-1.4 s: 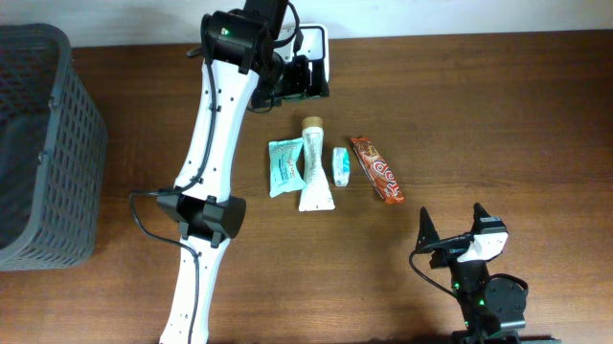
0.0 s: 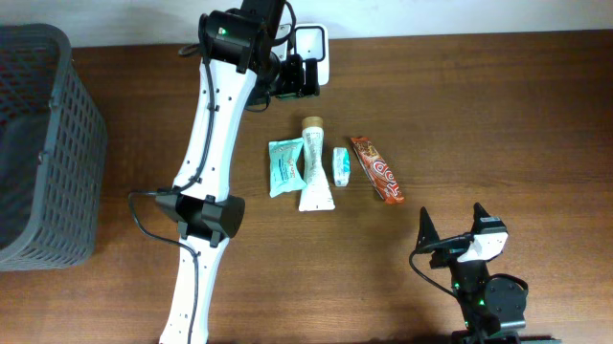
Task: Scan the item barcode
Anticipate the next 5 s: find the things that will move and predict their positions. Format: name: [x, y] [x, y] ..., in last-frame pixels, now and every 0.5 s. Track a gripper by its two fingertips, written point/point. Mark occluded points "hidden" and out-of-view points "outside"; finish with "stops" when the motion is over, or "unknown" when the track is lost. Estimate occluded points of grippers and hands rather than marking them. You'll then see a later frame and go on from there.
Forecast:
robot's left gripper: [273, 98]/[319, 90] [273, 98]/[319, 90] [273, 98]/[319, 90] [273, 98]/[319, 90] [273, 98]/[319, 90] [273, 98]/[319, 90] [273, 98]/[319, 90] [273, 98]/[319, 90] [272, 97]/[317, 90] [252, 92]/[300, 88] [193, 88]/[239, 77]

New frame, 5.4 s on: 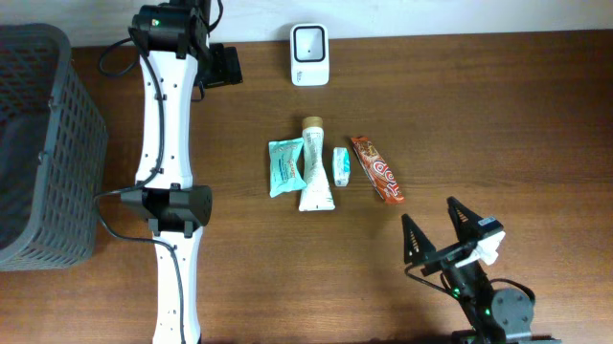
red candy bar: [377, 170] [377, 170] [377, 170] [377, 170] [377, 170] [377, 170] [379, 170] [372, 175] [362, 173] [356, 168] [355, 167]
robot's right gripper: [406, 215]/[447, 198] [476, 198]/[552, 175] [404, 135]/[448, 104] [379, 152]/[412, 136] [372, 173]/[405, 157] [365, 172]/[392, 157] [377, 181]/[392, 176] [377, 179]/[378, 179] [353, 173]/[353, 173] [357, 164]/[357, 164] [357, 164]/[357, 164]

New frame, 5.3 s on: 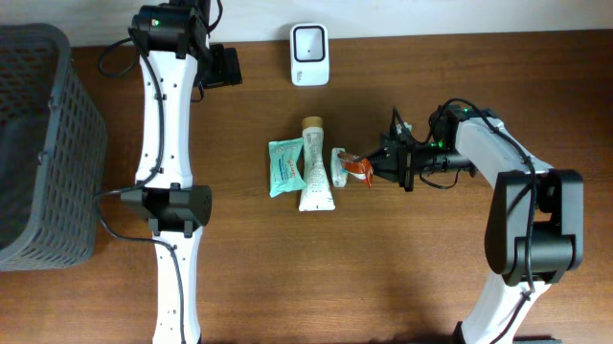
red candy bar: [355, 167] [346, 169] [341, 140] [340, 112] stops
robot's right gripper: [356, 163]/[356, 163] [343, 167]/[343, 167] [347, 75]/[347, 75] [326, 36]/[347, 39] [349, 88]/[390, 98] [349, 88]/[390, 98] [349, 88]/[390, 98] [349, 88]/[390, 98] [349, 88]/[390, 98] [322, 75]/[359, 86] [334, 74]/[373, 80]

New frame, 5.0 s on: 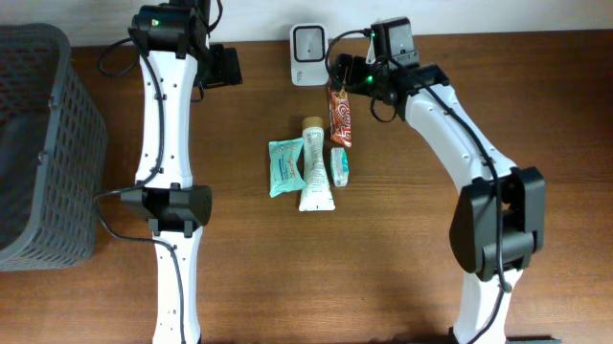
red candy bar: [340, 112] [344, 114] [347, 115] [338, 87] [308, 13] [335, 4] [434, 56] [532, 107] [572, 128] stops
robot's right gripper: [334, 74]/[373, 80] [334, 110]/[363, 113] [339, 116]/[339, 116] [361, 73]/[361, 73] [313, 32]/[313, 32] [346, 38]/[346, 38] [545, 72]/[545, 72] [539, 88]/[575, 112] [386, 113]/[416, 128] [344, 169]/[370, 168] [326, 170]/[351, 166]

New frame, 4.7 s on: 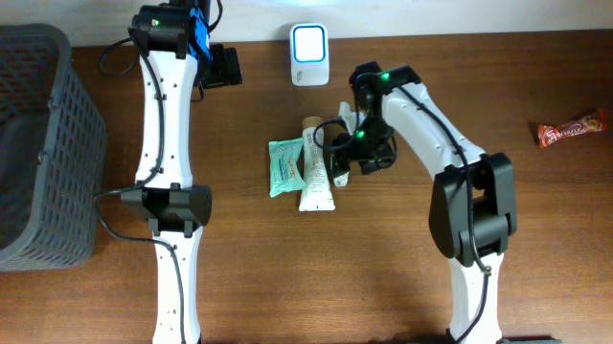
small teal and white tissue pack: [339, 166] [339, 166] [349, 160] [371, 165] [384, 172] [382, 173] [372, 173] [357, 156] [348, 83] [338, 10] hidden
robot's right gripper: [333, 176]/[359, 173] [325, 167]/[351, 163] [341, 170]/[342, 170] [382, 163]/[383, 163] [404, 159]/[424, 169] [379, 174]/[400, 181] [362, 177]/[362, 177] [364, 183]/[365, 183] [376, 112]/[376, 112] [344, 19]/[344, 19] [307, 44]/[307, 44]

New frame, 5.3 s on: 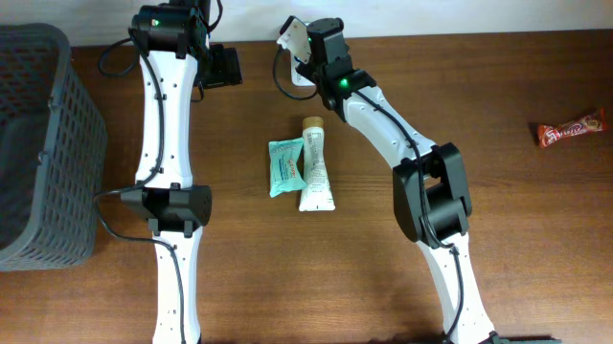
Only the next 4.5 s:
robot's right gripper: [314, 42]/[314, 42] [320, 45]/[321, 45] [329, 47]/[329, 46] [340, 41]/[340, 41] [520, 82]/[521, 82] [603, 138]/[604, 139] [567, 122]/[592, 153] [535, 93]/[571, 125] [371, 130]/[413, 132] [319, 160]/[346, 163]

